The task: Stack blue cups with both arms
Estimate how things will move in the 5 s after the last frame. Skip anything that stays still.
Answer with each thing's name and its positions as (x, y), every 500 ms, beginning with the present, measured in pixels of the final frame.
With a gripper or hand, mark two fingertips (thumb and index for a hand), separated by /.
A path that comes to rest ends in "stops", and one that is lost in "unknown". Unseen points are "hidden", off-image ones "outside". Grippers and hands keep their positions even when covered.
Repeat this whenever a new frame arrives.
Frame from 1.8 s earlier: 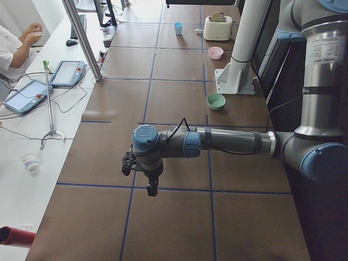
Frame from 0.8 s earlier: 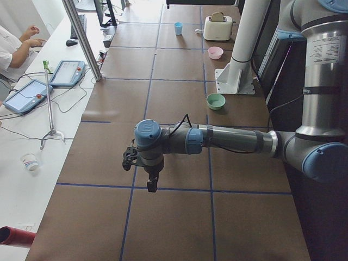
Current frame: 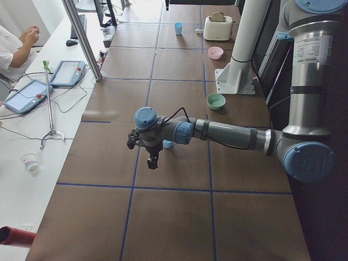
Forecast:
light blue cup: (168, 140) (168, 140) (168, 140) (168, 134) (170, 108) (172, 82) (173, 74) (175, 74) stops
left gripper: (152, 169)/(154, 166) (157, 163)/(159, 161) (162, 158)/(164, 155) (166, 147)/(168, 144) (168, 115)/(170, 113) (171, 84)/(172, 81) (173, 76)/(174, 72) (175, 77)/(175, 72) (175, 78)/(175, 74) (169, 76)/(170, 73) (167, 76)/(168, 73)
right gripper: (167, 11)/(167, 10) (167, 11)/(167, 10) (167, 11)/(167, 10) (167, 11)/(167, 10) (167, 12)/(167, 11) (167, 12)/(167, 11) (167, 12)/(167, 11) (167, 13)/(167, 11) (168, 13)/(168, 11) (170, 13)/(170, 12) (173, 15)/(173, 14)
hand on the left: (37, 31)/(38, 28) (37, 32)/(39, 29) (37, 32)/(40, 29) (38, 34)/(41, 31) (40, 38)/(43, 35) (41, 43)/(46, 40) (40, 45)/(44, 44) (41, 44)/(44, 42) (46, 39)/(50, 34) (43, 42)/(47, 39) (41, 44)/(45, 42)
hand on the right: (35, 30)/(39, 31) (35, 33)/(38, 34) (34, 36)/(37, 38) (35, 38)/(37, 41) (36, 40)/(40, 42) (38, 41)/(42, 44) (38, 42)/(43, 45) (37, 41)/(43, 44) (38, 36)/(43, 39) (40, 39)/(45, 41) (41, 40)/(46, 42)

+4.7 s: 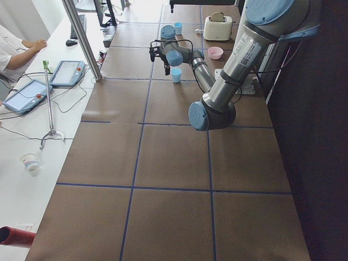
left gripper: (167, 75)/(168, 72) (166, 77)/(167, 74) (166, 79)/(167, 76) (165, 80)/(166, 78) (165, 81)/(166, 78) (166, 85)/(168, 82) (168, 89)/(169, 87) (169, 94)/(170, 91) stops
right gripper: (172, 13)/(172, 12) (174, 18)/(174, 16) (176, 22)/(176, 20) (178, 25)/(177, 23) (177, 26)/(176, 24) (176, 34)/(176, 31) (175, 41)/(175, 39) (175, 49)/(175, 47) (175, 52)/(175, 50) (176, 55)/(176, 52) (176, 56)/(176, 54)

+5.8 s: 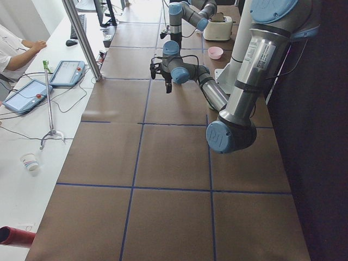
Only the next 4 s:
left gripper: (169, 93)/(170, 90) (169, 93)/(170, 90) (159, 114)/(160, 112) (142, 149)/(144, 146) (134, 173)/(137, 171) (131, 192)/(134, 189) (132, 199)/(135, 195) (134, 200)/(137, 196) (137, 201)/(139, 198)
right gripper: (176, 54)/(176, 52) (173, 46)/(173, 44) (170, 37)/(170, 35) (166, 25)/(166, 23) (166, 17)/(166, 16) (167, 11)/(167, 9) stops

